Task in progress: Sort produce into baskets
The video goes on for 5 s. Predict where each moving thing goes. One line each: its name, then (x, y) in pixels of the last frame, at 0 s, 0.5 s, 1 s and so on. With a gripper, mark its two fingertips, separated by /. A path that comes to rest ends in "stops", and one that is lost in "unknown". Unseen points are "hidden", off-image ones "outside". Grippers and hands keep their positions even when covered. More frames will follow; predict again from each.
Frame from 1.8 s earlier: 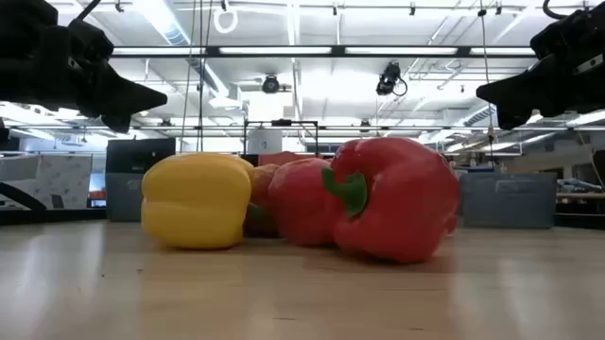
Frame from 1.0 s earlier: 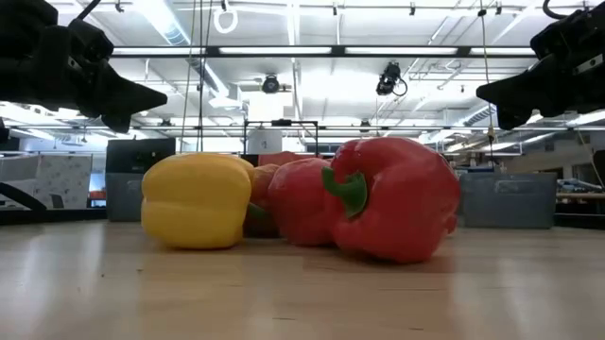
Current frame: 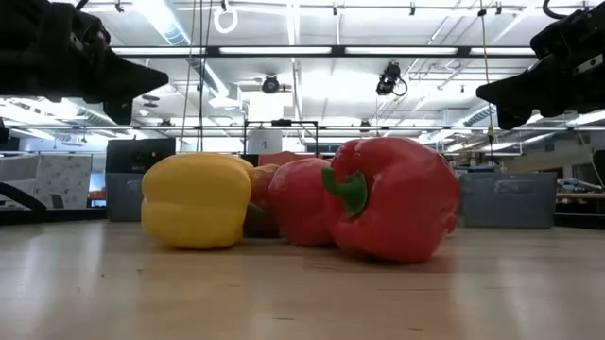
red bell pepper: hidden hidden hidden hidden hidden hidden hidden hidden (481, 162) (494, 185) (505, 204)
robot's left gripper: (165, 78)/(165, 77) (167, 66)/(166, 65) (187, 67)/(186, 58) (212, 61)/(216, 45) (211, 46)/(217, 25) (188, 79)/(198, 55) (185, 80)/(192, 59) (185, 79)/(190, 57) (185, 80)/(192, 58) (186, 81)/(194, 61) (201, 82)/(206, 65)
robot's right gripper: (479, 93)/(477, 94) (465, 84)/(465, 85) (477, 57)/(477, 59) (428, 76)/(429, 78) (384, 110)/(391, 119) (376, 164)/(408, 187) (380, 197)/(407, 210) (398, 136)/(419, 148) (470, 163)/(498, 164) (440, 149)/(461, 160) (432, 114)/(405, 131)

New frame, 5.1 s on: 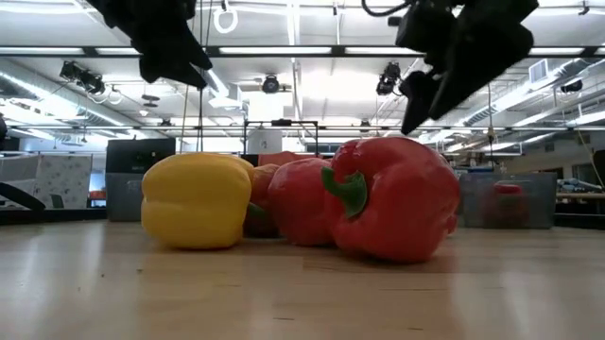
red bell pepper: (425, 207) (423, 207) (422, 170) (443, 181) (465, 192) (478, 200) stops
red bell pepper with green stem: (393, 199) (393, 199) (393, 199) (393, 199) (393, 199) (393, 199) (393, 199) (393, 199) (395, 196) (398, 189) (401, 182)
robot's left gripper: (206, 86)/(210, 68) (212, 114)/(216, 96) (212, 115)/(218, 95) (210, 115)/(217, 92) (210, 113)/(217, 86) (218, 103)/(215, 71) (254, 59)/(249, 10) (211, 82)/(202, 30) (203, 86)/(184, 39) (236, 122)/(222, 71) (239, 124)/(229, 75)
robot's right gripper: (435, 121)/(405, 135) (437, 201)/(404, 202) (406, 169)/(396, 175) (437, 157)/(453, 154) (454, 184)/(476, 180) (420, 146)/(443, 158) (429, 79)/(424, 124) (445, 29)/(409, 97) (446, 118)/(394, 160) (458, 184)/(368, 181) (438, 199)/(376, 198)

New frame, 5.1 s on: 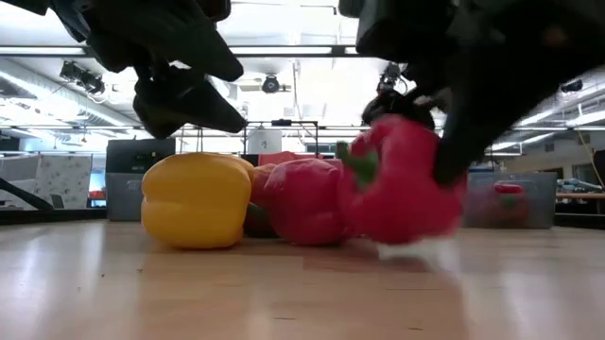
red bell pepper with green stem: (402, 180) (422, 121) (474, 164) (484, 174) (476, 177) (468, 179) stops
red bell pepper: (317, 202) (317, 202) (317, 202) (317, 202) (317, 202) (317, 202) (317, 202) (314, 201) (299, 200) (282, 202) (354, 145)
yellow bell pepper: (197, 200) (197, 200) (197, 200) (197, 200) (197, 200) (197, 200) (197, 200) (196, 200) (186, 200) (164, 199) (159, 199)
dark red peach: hidden (350, 207) (350, 207) (350, 207) (350, 207) (350, 207) (350, 207) (355, 206) (369, 203) stops
robot's left gripper: (239, 126)/(234, 74) (303, 99)/(320, 54) (329, 83)/(346, 31) (305, 107)/(321, 61) (274, 97)/(275, 69) (238, 97)/(228, 72) (194, 122)/(175, 106) (193, 130)/(179, 120) (193, 130)/(180, 118) (192, 131)/(181, 118) (194, 131)/(185, 120)
robot's right gripper: (437, 179)/(386, 191) (424, 120)/(427, 127) (466, 167)/(489, 166) (471, 169)/(498, 166) (419, 106)/(442, 131) (369, 27)/(375, 82) (326, 83)/(345, 118) (302, 156)/(329, 176) (283, 180)/(311, 198) (283, 196)/(301, 216) (351, 120)/(359, 137)

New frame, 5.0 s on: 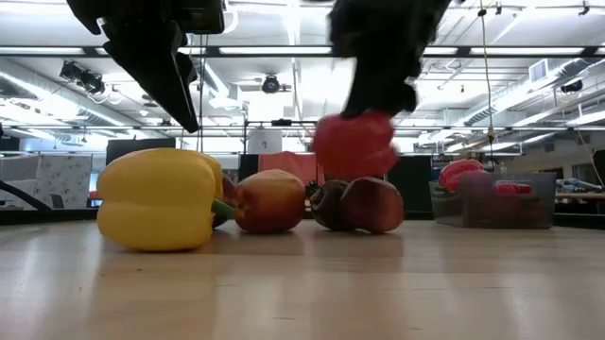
red bell pepper: (354, 145) (459, 122) (473, 140) (486, 159) (492, 166) stops
dark red peach: (372, 205) (368, 208) (368, 208) (368, 208) (368, 208) (368, 208) (369, 208) (362, 161) (360, 84) (354, 76) (256, 122)
robot's left gripper: (194, 131)/(185, 120) (228, 112)/(229, 99) (229, 115)/(239, 99) (255, 91)/(270, 72) (270, 91)/(285, 63) (276, 102)/(293, 77) (283, 115)/(303, 89) (305, 99)/(330, 67) (323, 93)/(356, 47) (342, 95)/(365, 56) (248, 124)/(267, 114)
robot's right gripper: (351, 120)/(359, 137) (450, 111)/(463, 112) (473, 161)/(494, 157) (448, 130)/(475, 133) (415, 81)/(410, 107) (404, 164)/(379, 165) (391, 216)/(360, 207) (367, 166)/(355, 166) (360, 94)/(356, 93) (352, 84)/(349, 82) (346, 102)/(354, 116)

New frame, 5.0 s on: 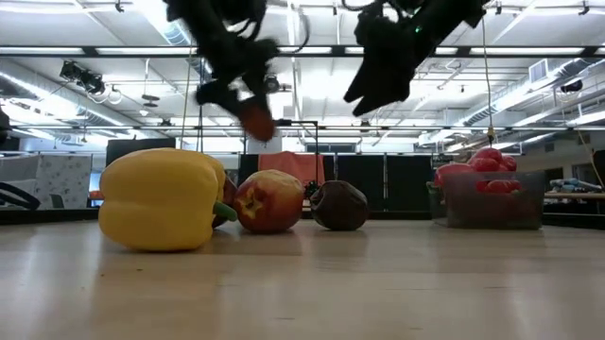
dark red peach: (256, 122) (175, 153) hidden hidden hidden hidden hidden hidden hidden hidden hidden
dark purple plum: (338, 206) (338, 206) (338, 206) (335, 205) (322, 145) (313, 114) (312, 112) (267, 132) (196, 150) hidden hidden
robot's left gripper: (248, 124)/(267, 114) (166, 155)/(187, 158) (166, 156)/(190, 157) (211, 138)/(237, 124) (270, 128)/(291, 93) (302, 138)/(323, 94) (306, 133)/(323, 101) (270, 146)/(287, 126) (173, 163)/(196, 159) (156, 165)/(186, 163) (179, 144)/(201, 133)
robot's right gripper: (346, 102)/(354, 116) (339, 158)/(339, 172) (348, 189)/(340, 197) (340, 205)/(336, 207) (322, 138)/(324, 135) (313, 115)/(317, 112) (313, 112)/(315, 110) (317, 93)/(324, 108) (303, 114)/(315, 132) (292, 150)/(308, 166) (266, 170)/(286, 188)

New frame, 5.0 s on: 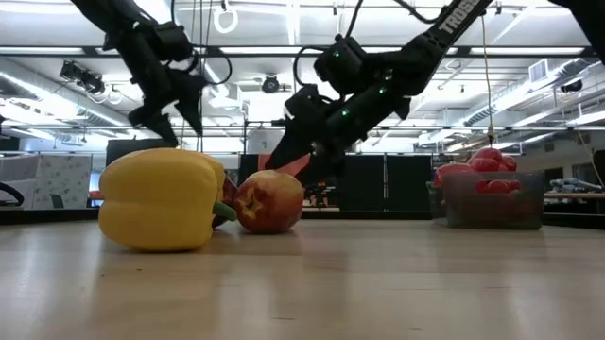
dark red round fruit: hidden hidden (267, 110) (239, 117) (194, 129) (148, 141) (151, 137) hidden hidden hidden hidden
robot's left gripper: (179, 144)/(201, 133) (196, 137)/(214, 114) (228, 119)/(246, 84) (275, 122)/(289, 80) (241, 145)/(259, 121) (141, 158)/(163, 158) (141, 152)/(165, 155) (140, 137)/(163, 141) (161, 137)/(184, 129) (191, 127)/(206, 108) (181, 126)/(198, 106)
robot's right gripper: (266, 170)/(286, 188) (252, 193)/(269, 210) (255, 120)/(268, 132) (264, 98)/(277, 108) (270, 109)/(292, 126) (274, 120)/(298, 145) (270, 114)/(290, 142) (243, 149)/(264, 172) (277, 164)/(287, 187) (287, 177)/(275, 179) (296, 221)/(250, 191)

